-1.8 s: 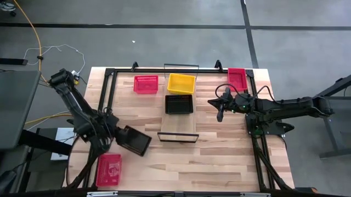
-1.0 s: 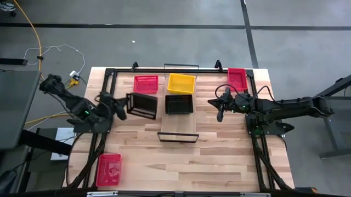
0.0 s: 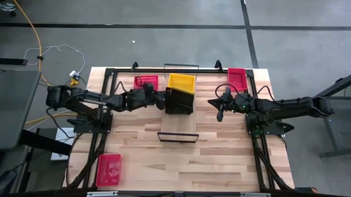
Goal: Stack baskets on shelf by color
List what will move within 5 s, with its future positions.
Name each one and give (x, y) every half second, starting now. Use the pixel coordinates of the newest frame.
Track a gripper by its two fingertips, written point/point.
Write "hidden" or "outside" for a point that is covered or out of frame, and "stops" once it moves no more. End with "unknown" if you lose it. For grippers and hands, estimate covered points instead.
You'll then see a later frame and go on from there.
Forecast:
robot's left gripper: (168, 93)/(168, 93) (165, 96)/(165, 96) (167, 97)/(167, 97) (167, 97)/(168, 97) (167, 97)/(169, 98) (165, 93)/(168, 96) (165, 99)/(166, 100) (164, 94)/(164, 94) (165, 102)/(165, 102) (165, 102)/(165, 102) (165, 105)/(165, 105)
robot's right gripper: (208, 101)/(208, 101) (208, 101)/(208, 101) (208, 101)/(208, 101) (208, 101)/(208, 101) (208, 101)/(208, 101) (208, 101)/(208, 101) (208, 101)/(208, 101) (211, 89)/(214, 86) (226, 89)/(233, 85) (233, 67)/(239, 68) (232, 68)/(235, 70)

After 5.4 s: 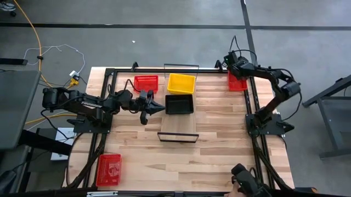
red basket: (237, 79) (237, 78) (237, 77) (237, 77) (236, 78) (235, 79) (235, 80) (236, 75) (236, 55) (216, 73) (200, 96)
robot's left gripper: (165, 108)/(165, 108) (165, 108)/(165, 108) (165, 108)/(165, 108) (165, 108)/(165, 108) (165, 108)/(165, 108) (165, 108)/(165, 108) (165, 109)/(165, 109) (165, 109)/(165, 109) (165, 109)/(165, 109) (163, 108)/(163, 108) (146, 112)/(146, 112)
robot's right gripper: (232, 69)/(235, 71) (234, 67)/(237, 70) (233, 67)/(236, 70) (232, 68)/(234, 71) (231, 66)/(234, 70) (229, 68)/(231, 72) (228, 70)/(230, 73) (229, 69)/(229, 70) (232, 55)/(232, 55) (207, 95)/(207, 95) (198, 123)/(198, 123)

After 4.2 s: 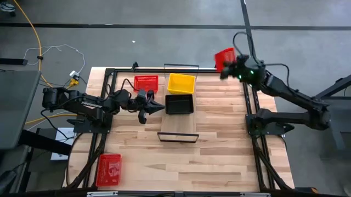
red basket: (225, 59) (209, 82) (193, 105) (183, 125) (181, 131) (178, 126) (176, 125) stops
robot's left gripper: (164, 108)/(164, 108) (159, 112)/(159, 112) (141, 114)/(141, 114) (141, 115)/(141, 115) (141, 115)/(141, 115) (141, 115)/(141, 115) (141, 115)/(141, 115) (142, 114)/(142, 114) (155, 110)/(155, 110) (156, 112)/(156, 112) (152, 98)/(152, 98)
robot's right gripper: (222, 62)/(222, 62) (201, 118)/(201, 118) (200, 125)/(200, 125) (198, 128)/(198, 128) (195, 131)/(195, 131) (191, 127)/(191, 127) (191, 126)/(190, 126) (194, 124)/(191, 122) (199, 113)/(198, 111) (205, 113)/(205, 113) (202, 110)/(202, 110)

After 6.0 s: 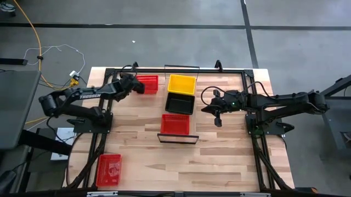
red basket: (146, 84) (146, 84) (146, 79) (149, 85) (160, 107) (171, 119) (173, 121) stops
robot's left gripper: (129, 81)/(136, 82) (132, 82)/(138, 83) (136, 81)/(136, 81) (134, 74)/(134, 74) (150, 102)/(150, 102) (159, 112)/(159, 112) (161, 115)/(161, 115) (160, 109)/(160, 109) (160, 114)/(160, 114) (161, 114)/(161, 114) (160, 112)/(160, 112)

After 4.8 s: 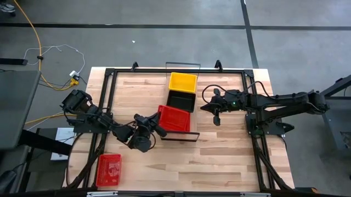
red basket: (109, 170) (109, 170) (109, 170) (109, 170) (109, 170) (109, 170) (109, 170) (109, 170) (110, 168) (115, 162) (123, 155)
robot's left gripper: (160, 112)/(160, 112) (162, 114)/(163, 114) (162, 111)/(164, 113) (157, 105)/(162, 108) (149, 109)/(149, 116) (136, 134)/(134, 139) (123, 149)/(121, 155) (114, 155)/(111, 162) (114, 150)/(112, 156) (114, 151)/(112, 155) (126, 137)/(126, 137)

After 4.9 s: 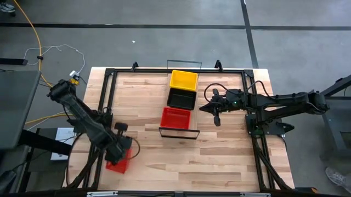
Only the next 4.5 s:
red basket: (119, 158) (138, 142) (157, 127) (177, 112) (175, 115) (177, 116) (176, 117) stops
robot's left gripper: (123, 144)/(123, 144) (137, 93)/(137, 93) (160, 93)/(160, 93) (165, 106)/(165, 106) (163, 110)/(163, 110) (164, 111)/(167, 112) (165, 102)/(170, 106) (173, 100)/(174, 101) (173, 97)/(173, 97) (170, 98)/(170, 98)
robot's right gripper: (200, 109)/(200, 109) (200, 109)/(200, 109) (200, 108)/(200, 108) (202, 110)/(202, 110) (202, 110)/(202, 110) (202, 110)/(202, 110) (202, 110)/(202, 110) (193, 109)/(193, 109) (179, 109)/(179, 109) (176, 106)/(176, 106)

